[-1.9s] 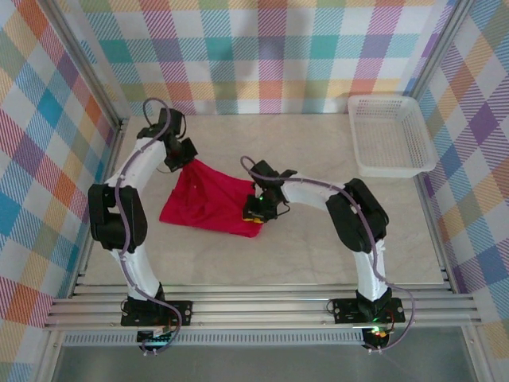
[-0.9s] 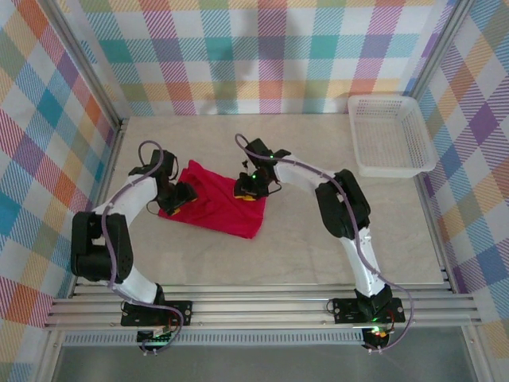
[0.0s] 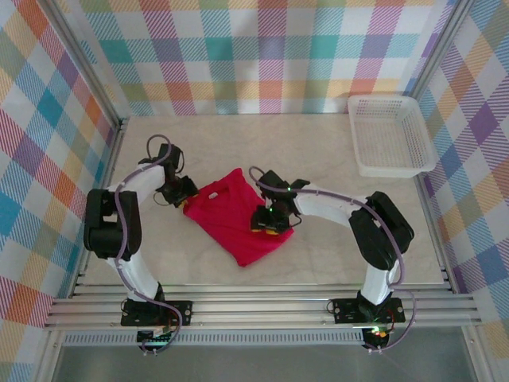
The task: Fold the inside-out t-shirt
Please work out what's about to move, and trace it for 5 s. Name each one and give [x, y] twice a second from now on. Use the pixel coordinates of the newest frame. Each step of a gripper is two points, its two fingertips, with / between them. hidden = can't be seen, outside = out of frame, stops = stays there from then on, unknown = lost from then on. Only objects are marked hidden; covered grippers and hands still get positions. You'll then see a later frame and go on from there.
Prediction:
red t-shirt: [239, 218] [239, 219] [239, 218] [240, 208] [240, 202] [242, 204] [244, 207] [247, 210] [247, 211] [248, 210] [249, 195]
robot's left gripper: [186, 202]/[195, 196] [178, 205]/[193, 196] [190, 210]/[192, 208] [188, 186]/[188, 186] [185, 191]/[198, 184] [192, 199]/[204, 194] [199, 178]/[207, 175] [191, 188]/[211, 180] [206, 206]/[222, 196] [214, 201]/[221, 194] [232, 179]/[233, 179]
robot's right gripper: [255, 228]/[267, 230] [230, 179]/[243, 177] [237, 180]/[239, 179] [240, 160]/[243, 160] [250, 175]/[259, 174] [260, 212]/[267, 213] [263, 239]/[270, 239] [262, 185]/[280, 189] [253, 177]/[268, 180] [251, 178]/[260, 182] [256, 169]/[256, 169]

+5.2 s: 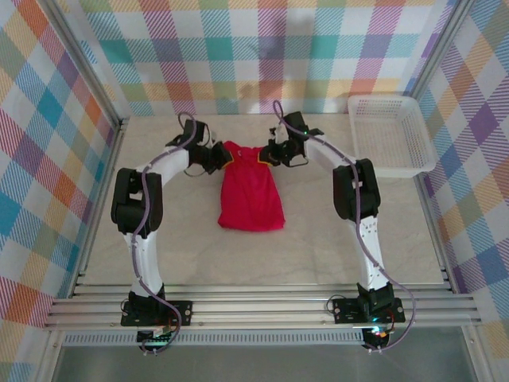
red t-shirt: [250, 189] [247, 150] [244, 179] [243, 186] [242, 192] [242, 206] [237, 182] [216, 209] stops
robot's left gripper: [233, 161]/[233, 161] [228, 122]/[228, 122] [230, 205]/[231, 204] [229, 195]/[230, 195] [232, 208]/[233, 208] [232, 225]/[233, 225] [218, 205]/[218, 205] [186, 238]/[194, 230] [179, 222]/[196, 209] [179, 204]/[199, 194] [191, 191]/[202, 186]
robot's right gripper: [260, 160]/[260, 160] [271, 110]/[271, 110] [275, 209]/[275, 210] [271, 191]/[271, 191] [276, 207]/[276, 207] [280, 220]/[280, 220] [244, 150]/[244, 150] [212, 173]/[222, 176] [241, 161]/[257, 164] [264, 200]/[277, 207] [250, 195]/[253, 197]

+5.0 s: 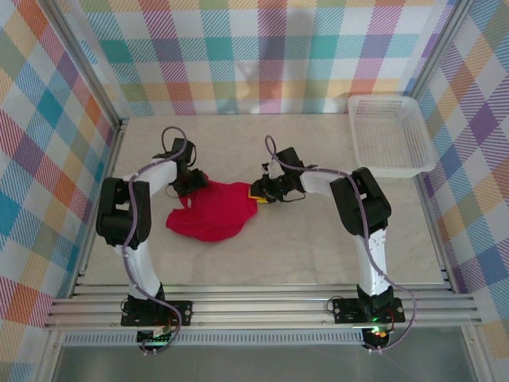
red t-shirt: [213, 208] [226, 213] [233, 201] [232, 199] [230, 199] [231, 199] [231, 200] [241, 206] [243, 208] [243, 208] [243, 198]
robot's left gripper: [190, 191]/[202, 186] [201, 191]/[201, 191] [209, 179]/[211, 178] [192, 182]/[209, 174] [206, 203]/[211, 202] [189, 176]/[208, 172] [209, 212]/[224, 203] [215, 190]/[230, 183] [203, 178]/[219, 172] [210, 182]/[217, 180] [210, 164]/[210, 164]
robot's right gripper: [250, 195]/[253, 197] [268, 198]/[269, 198] [276, 175]/[281, 177] [261, 183]/[276, 190] [268, 208]/[274, 211] [254, 187]/[269, 192] [241, 170]/[253, 176] [267, 224]/[282, 229] [259, 171]/[271, 173] [263, 175]/[264, 175] [272, 159]/[272, 159]

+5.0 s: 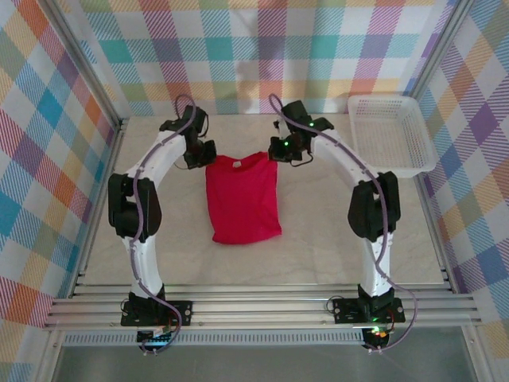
red t-shirt: [243, 198] [247, 192] [246, 193] [245, 193] [245, 193] [251, 190] [256, 134] [251, 206] [251, 204] [253, 123] [250, 144]
robot's left gripper: [210, 163]/[210, 163] [214, 160]/[222, 157] [202, 171]/[217, 164] [214, 183]/[225, 174] [217, 182]/[224, 175] [239, 168]/[239, 168] [233, 114]/[233, 113] [240, 191]/[240, 191] [231, 190]/[232, 190] [231, 103]/[231, 103] [231, 197]/[231, 196]
robot's right gripper: [272, 158]/[272, 158] [279, 155]/[281, 156] [270, 164]/[287, 171] [262, 165]/[275, 172] [259, 167]/[264, 170] [264, 167]/[265, 167] [275, 110]/[276, 111] [274, 205]/[275, 205] [274, 193]/[275, 193] [271, 102]/[272, 102] [261, 203]/[262, 203]

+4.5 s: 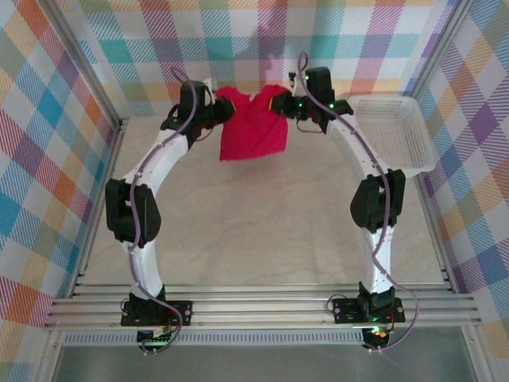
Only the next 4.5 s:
red t-shirt: [253, 123] [250, 144] [248, 165] [250, 177] [251, 177] [247, 172] stops
robot's left gripper: [232, 108]/[232, 108] [231, 195]/[232, 195] [225, 183]/[226, 183] [223, 180]/[224, 180] [209, 172]/[221, 167] [226, 168]/[236, 164] [202, 153]/[227, 147] [166, 196]/[194, 197] [159, 190]/[186, 187] [160, 191]/[187, 189]
robot's right gripper: [270, 106]/[271, 106] [261, 201]/[262, 201] [266, 181]/[267, 181] [270, 173]/[271, 173] [271, 160]/[278, 162] [261, 165]/[263, 166] [268, 145]/[291, 150] [337, 190]/[366, 190] [338, 184]/[365, 185] [338, 183]/[365, 184]

